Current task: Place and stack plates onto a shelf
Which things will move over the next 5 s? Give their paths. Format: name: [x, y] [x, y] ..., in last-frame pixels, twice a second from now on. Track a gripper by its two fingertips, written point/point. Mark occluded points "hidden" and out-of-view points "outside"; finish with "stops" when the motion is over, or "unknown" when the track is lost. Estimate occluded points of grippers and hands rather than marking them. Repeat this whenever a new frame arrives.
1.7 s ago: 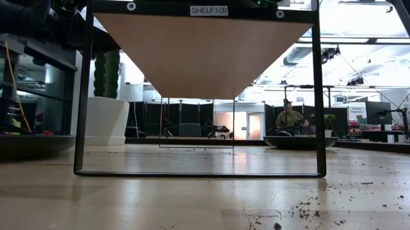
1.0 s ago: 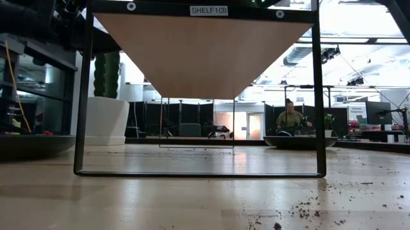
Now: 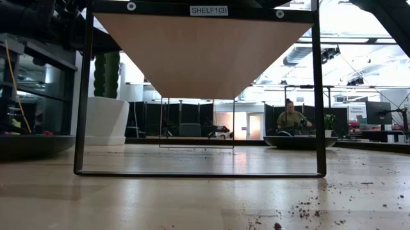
left gripper: [160, 43]/[158, 40] [160, 43]/[158, 40] [160, 43]/[158, 40] [159, 41]/[156, 38] [156, 39]/[154, 35] [155, 38]/[152, 33] [153, 38]/[151, 33] [147, 37]/[144, 31] outside outside outside
right gripper: outside outside outside [247, 42]/[253, 51] [249, 37]/[255, 47] [253, 31]/[258, 42] stops

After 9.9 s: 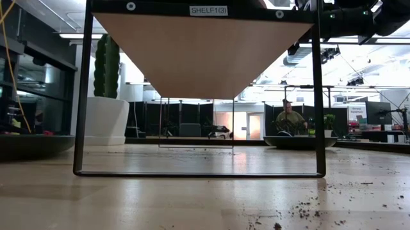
dark shallow plate: [300, 142] [300, 142] [300, 142] [300, 142] [300, 142] [300, 142] [301, 142] [302, 141] [303, 139] [299, 134] hidden
right gripper: [253, 38]/[258, 49] [254, 38]/[258, 49] [254, 39]/[258, 50] [264, 59]/[269, 65] [279, 100]/[285, 100] [283, 131]/[289, 129] [288, 137]/[291, 135] [292, 138]/[292, 135] [294, 137]/[292, 133] [284, 126]/[282, 121] [267, 96]/[266, 91]

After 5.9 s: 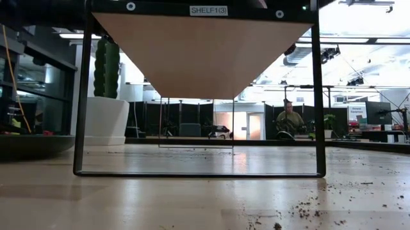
right gripper: [237, 42]/[236, 37] [226, 33]/[225, 28] [218, 26]/[217, 21] [216, 25]/[215, 20] [214, 24]/[213, 20] [213, 26]/[211, 21] [213, 26]/[211, 21] [214, 26]/[212, 21] [214, 26]/[213, 20] outside outside

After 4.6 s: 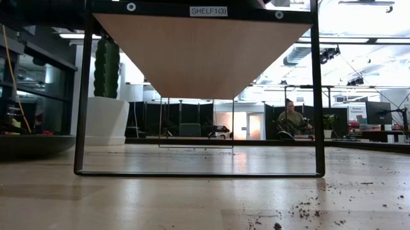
right gripper: outside outside outside outside outside outside outside [243, 26]/[247, 33] [248, 14]/[251, 23] [250, 10]/[253, 19] [250, 10]/[253, 19]

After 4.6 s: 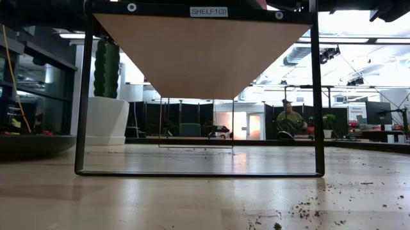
dark shallow plate: [24, 146] [24, 146] [24, 146] [24, 146] [24, 146] [26, 141] [32, 145] [33, 147] [33, 147] [37, 138] [42, 146]
left gripper: [159, 36]/[167, 25] [159, 37]/[167, 25] [132, 68]/[132, 58] [88, 112]/[94, 109] [69, 128]/[83, 129] [67, 136]/[81, 136] [72, 138]/[89, 139] [78, 133]/[96, 132] [78, 137]/[99, 139] [82, 142]/[102, 146] [90, 140]/[99, 144]
right gripper: [250, 10]/[253, 19] [250, 10]/[253, 19] [247, 14]/[250, 23] [245, 16]/[249, 26] stops

